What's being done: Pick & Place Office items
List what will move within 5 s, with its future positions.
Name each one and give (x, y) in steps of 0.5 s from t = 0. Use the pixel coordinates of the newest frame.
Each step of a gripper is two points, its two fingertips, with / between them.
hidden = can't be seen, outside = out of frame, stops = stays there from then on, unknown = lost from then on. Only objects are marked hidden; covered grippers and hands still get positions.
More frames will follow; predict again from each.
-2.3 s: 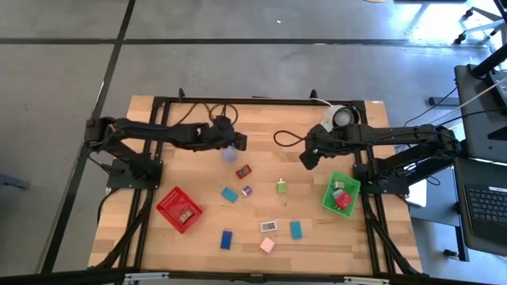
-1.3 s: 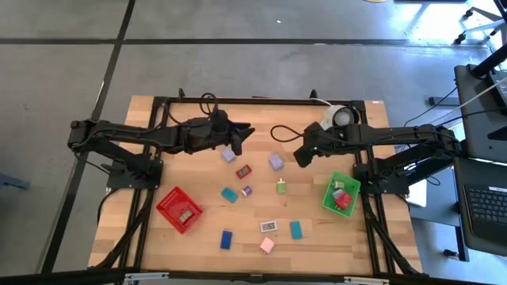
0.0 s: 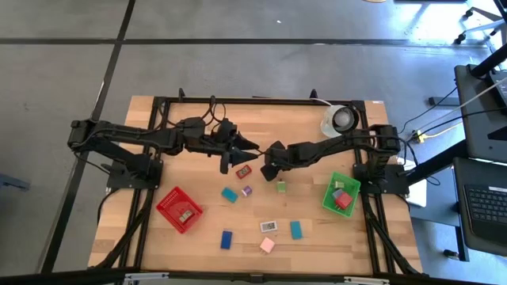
lavender block: hidden hidden (278, 124) (279, 133) hidden hidden hidden (342, 186) stops
robot's left gripper: (259, 147)/(258, 156) (259, 147)/(258, 156) (258, 139)/(258, 147) (257, 129)/(259, 136) stops
robot's right gripper: (269, 168)/(280, 161) (270, 168)/(278, 163) (272, 129)/(280, 125) (274, 139)/(279, 132) (318, 176)/(326, 170) (335, 184)/(344, 179) (339, 187)/(348, 182) (334, 186)/(348, 179) (305, 167)/(317, 162) (284, 175)/(297, 172) (273, 188)/(287, 185)

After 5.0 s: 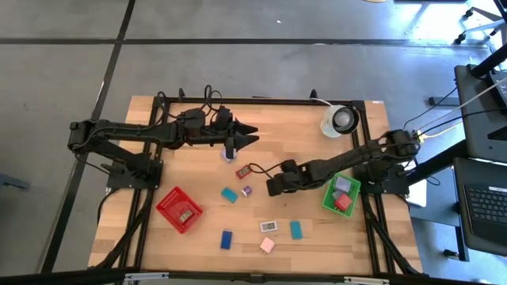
small green and white bottle: hidden hidden hidden hidden (278, 148) (275, 137) (285, 151) hidden hidden hidden hidden
robot's left gripper: (258, 130)/(259, 137) (256, 134)/(258, 141) (256, 133)/(258, 141) (250, 120)/(252, 128) (242, 107)/(245, 114) (246, 114)/(249, 122) (246, 126)/(249, 133) (247, 130)/(249, 138) (246, 130)/(249, 138) (246, 128)/(249, 136) (229, 137)/(234, 148)
robot's right gripper: (273, 188)/(287, 185) (273, 189)/(282, 185) (265, 184)/(272, 180) (258, 161)/(264, 156) (268, 130)/(275, 124) (261, 133)/(268, 125) (301, 170)/(308, 165) (327, 196)/(335, 194) (332, 194)/(340, 194) (328, 193)/(342, 193) (317, 181)/(332, 179)

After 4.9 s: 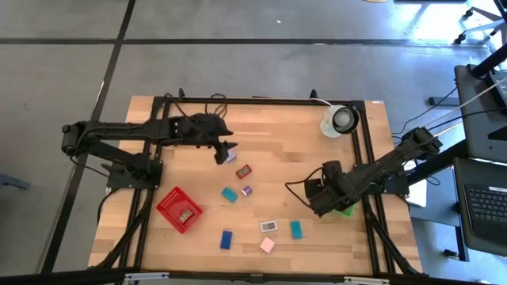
lavender block: (229, 154) (229, 154) hidden hidden hidden hidden hidden hidden hidden (241, 142) (240, 140)
robot's left gripper: (233, 135)/(237, 144) (227, 142)/(235, 154) (224, 144)/(232, 156) (228, 146)/(237, 157) (228, 148)/(238, 158) (226, 150)/(236, 159) (229, 151)/(239, 160) (229, 153)/(239, 162) (231, 153)/(239, 161) (241, 139)/(249, 147) (242, 132)/(247, 148)
robot's right gripper: (319, 184)/(334, 182) (314, 177)/(329, 174) (314, 177)/(328, 174) (313, 177)/(328, 174) (313, 177)/(328, 174) (313, 177)/(328, 174) (313, 178)/(327, 174) (312, 178)/(327, 174) (312, 178)/(327, 174) (312, 178)/(326, 174) (295, 177)/(309, 173)

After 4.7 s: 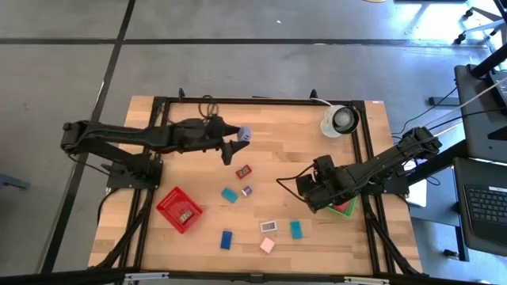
lavender block: (244, 135) (237, 143) (243, 158) (245, 156) (247, 157) (250, 159) (286, 159) hidden hidden hidden hidden
robot's left gripper: (243, 130)/(249, 142) (236, 136)/(242, 152) (242, 150)/(246, 165) (246, 148)/(251, 164) (248, 150)/(251, 165) (248, 150)/(252, 167) (246, 149)/(252, 166) (244, 145)/(250, 162) (244, 146)/(250, 163) (248, 152)/(252, 170) (253, 165)/(253, 183)
robot's right gripper: (307, 177)/(322, 174) (284, 173)/(297, 171) (258, 155)/(269, 154) (242, 157)/(253, 153) (241, 159)/(247, 157) (243, 161)/(247, 159) (279, 161)/(284, 159) (321, 184)/(327, 182) (332, 192)/(339, 192) (334, 187)/(340, 188) (330, 187)/(337, 188)

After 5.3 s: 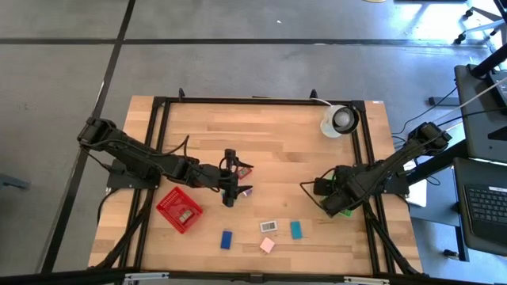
robot's left gripper: (253, 167)/(253, 186) (253, 167)/(253, 185) (253, 167)/(253, 186) (253, 167)/(253, 186) (253, 167)/(253, 186) (253, 167)/(253, 186) (253, 165)/(253, 184) (253, 168)/(253, 187) (251, 164)/(257, 180) (236, 162)/(245, 174) (238, 164)/(247, 175)
robot's right gripper: (328, 187)/(338, 189) (324, 182)/(336, 183) (288, 197)/(297, 196) (284, 214)/(293, 210) (287, 235)/(296, 231) (285, 229)/(293, 224) (284, 228)/(292, 223) (282, 223)/(290, 217) (278, 214)/(286, 210) (274, 206)/(283, 202) (273, 204)/(282, 200)

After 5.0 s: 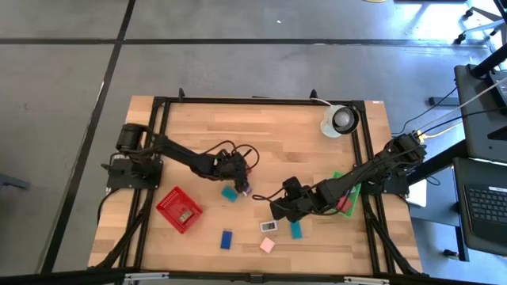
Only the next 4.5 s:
small red box with label: (243, 171) (243, 171) (248, 168) (246, 166) (245, 165) (229, 172) (190, 194) hidden hidden hidden
robot's left gripper: (238, 164)/(247, 175) (241, 167)/(245, 174) (247, 166)/(251, 171) (248, 149)/(251, 155) (246, 147)/(247, 156) (232, 173)/(233, 179) (180, 201)/(182, 208) (171, 201)/(175, 207) (169, 205)/(175, 212) (170, 204)/(177, 213)
robot's right gripper: (273, 204)/(282, 200) (273, 202)/(281, 197) (273, 202)/(281, 197) (273, 201)/(281, 196) (270, 192)/(279, 188) (269, 187)/(278, 183) stops

